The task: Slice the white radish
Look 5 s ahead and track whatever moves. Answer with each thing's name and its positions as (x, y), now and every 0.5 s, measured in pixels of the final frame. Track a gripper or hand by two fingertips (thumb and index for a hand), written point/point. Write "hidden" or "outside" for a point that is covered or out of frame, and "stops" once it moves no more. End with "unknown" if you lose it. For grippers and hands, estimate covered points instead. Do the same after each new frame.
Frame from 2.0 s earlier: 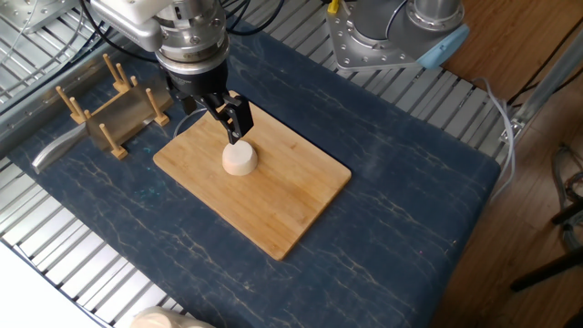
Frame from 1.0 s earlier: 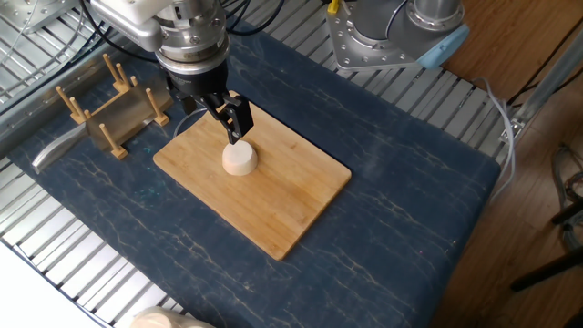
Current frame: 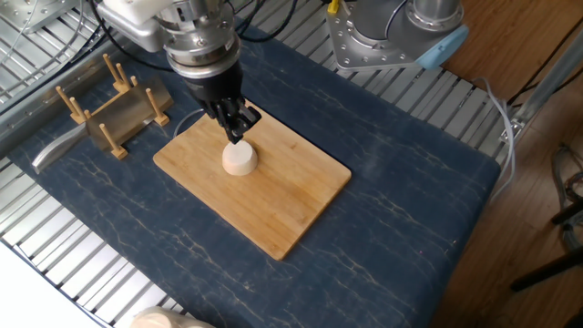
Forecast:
gripper: (237, 137)/(237, 137) (237, 128)/(236, 128) (237, 125)/(237, 124) (238, 127)/(238, 126) (236, 129)/(236, 129) (216, 124)/(215, 124) (180, 108)/(179, 108) (175, 105)/(175, 105) (144, 100)/(143, 100) (115, 94)/(115, 94) (108, 95)/(107, 95)

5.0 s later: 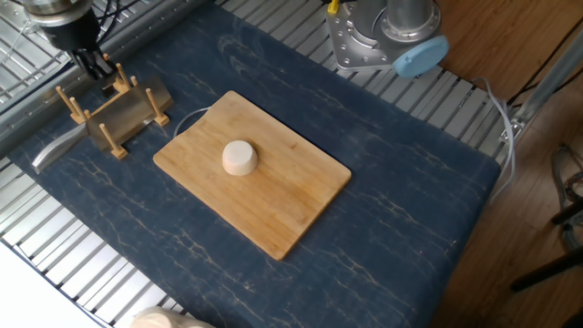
gripper: (109, 96)/(109, 95) (100, 97)/(95, 92) (102, 103)/(88, 94) (107, 106)/(87, 95) (106, 107)/(87, 97) (104, 110)/(87, 101) (104, 113)/(90, 105) (105, 117)/(91, 109) (107, 117)/(93, 110) (116, 110)/(102, 104) (117, 110)/(103, 102)

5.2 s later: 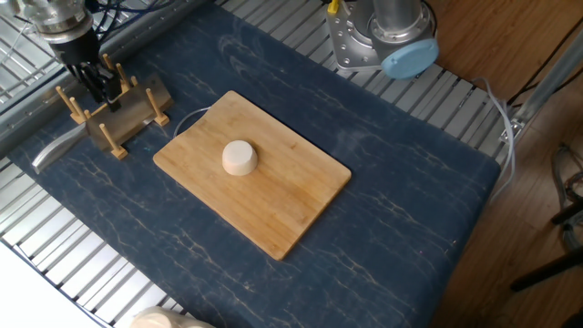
steel cleaver: (113, 120) (113, 120) (112, 120) (111, 119) (103, 110) (102, 98) (104, 85) (113, 84) (127, 90) (137, 101) (152, 114)
wooden peg rack: (114, 109) (114, 109) (113, 109) (111, 109) (106, 101) stops
gripper: (116, 112)/(103, 104) (115, 116)/(101, 109) (110, 119)/(101, 114) (105, 119)/(105, 119) (103, 113)/(103, 113) (101, 104)/(100, 103) (101, 88)/(101, 88) (107, 79)/(107, 79) (122, 90)/(122, 90) (139, 104)/(138, 104) (139, 110)/(139, 110)

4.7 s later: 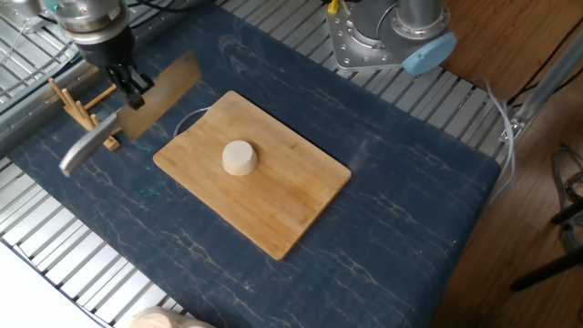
steel cleaver: (142, 107) (158, 119) (174, 131) (184, 141) (188, 147) (197, 148) (205, 150) (212, 151) (217, 153) (224, 152) (229, 150)
gripper: (139, 105)/(138, 104) (142, 112)/(142, 111) (167, 122)/(167, 122) (180, 136)/(180, 135) (184, 140)/(184, 139) (191, 139)/(191, 138) (205, 142)/(204, 142) (210, 146)/(210, 146) (214, 151)/(214, 151) (220, 147)/(220, 147) (227, 147)/(226, 146)

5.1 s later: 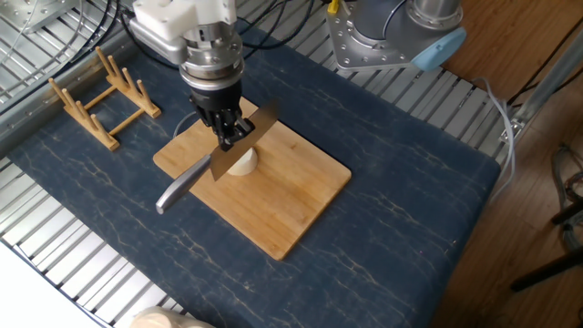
white radish piece: (240, 158) (240, 158) (240, 158) (240, 158) (240, 158) (240, 158) (241, 155) (244, 149) stops

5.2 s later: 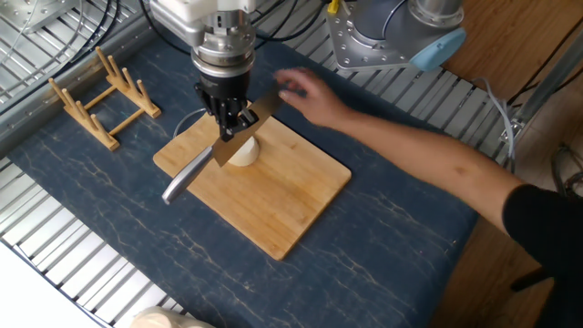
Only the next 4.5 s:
human hand: (281, 94)/(277, 76) (281, 93)/(281, 81) (283, 94)/(283, 85) (284, 96)/(285, 87) (284, 98)/(285, 88) (285, 99)/(286, 90) (285, 101)/(286, 92) (284, 103)/(286, 94) stops

